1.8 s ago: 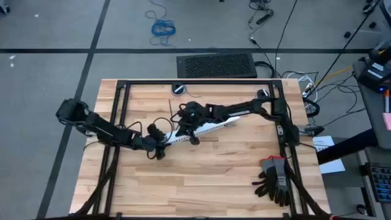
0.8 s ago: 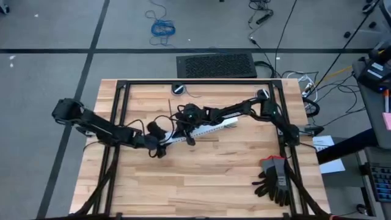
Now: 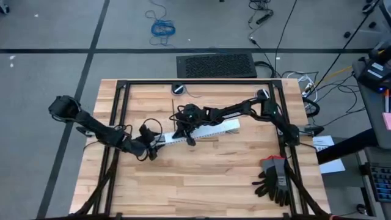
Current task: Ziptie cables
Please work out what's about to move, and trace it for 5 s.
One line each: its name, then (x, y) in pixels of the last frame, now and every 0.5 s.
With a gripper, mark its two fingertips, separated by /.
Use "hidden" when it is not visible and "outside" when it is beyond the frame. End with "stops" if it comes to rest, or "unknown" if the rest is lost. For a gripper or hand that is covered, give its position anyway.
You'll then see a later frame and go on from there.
white slotted cable duct: (197, 132) (197, 132) (195, 131) (194, 129) (193, 129) (192, 130) (192, 130) (191, 130) (189, 130) stops
bundle of thin wires: (201, 134) (201, 135) (200, 133) (199, 130) (198, 130) (198, 130) (197, 130) (197, 130) (196, 129) stops
right gripper: (172, 137)/(173, 138) (171, 138)/(173, 139) (169, 138)/(171, 139) (169, 136)/(171, 137) (167, 135)/(169, 136) (162, 137)/(164, 138) (163, 137)/(164, 138) (163, 137)/(165, 139) (164, 136)/(166, 137) (165, 134)/(167, 135) (164, 140)/(166, 141)

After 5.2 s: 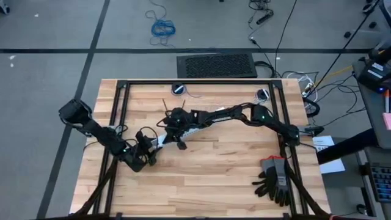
left gripper: (157, 137)/(162, 147) (157, 137)/(163, 147) (157, 137)/(163, 147) (157, 136)/(164, 147) (158, 137)/(165, 147) (161, 134)/(166, 145) (156, 120)/(162, 133) (155, 115)/(161, 128) (158, 119)/(163, 132) (154, 119)/(158, 132) (148, 120)/(152, 133)
right gripper: (162, 143)/(164, 144) (164, 139)/(166, 140) (164, 139)/(166, 140) (164, 139)/(166, 140) (167, 138)/(169, 139) (174, 127)/(176, 129) (200, 110)/(201, 113) (226, 106)/(226, 110) (241, 115)/(241, 119) (244, 115)/(243, 118) (246, 118)/(246, 121)

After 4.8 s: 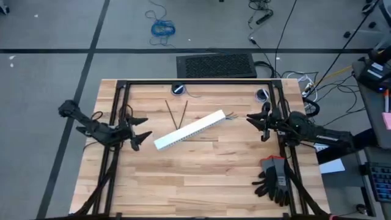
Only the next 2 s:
right gripper: (246, 115)/(246, 119) (246, 122)/(246, 125) (246, 124)/(246, 127) (246, 126)/(247, 129) (246, 128)/(247, 131)

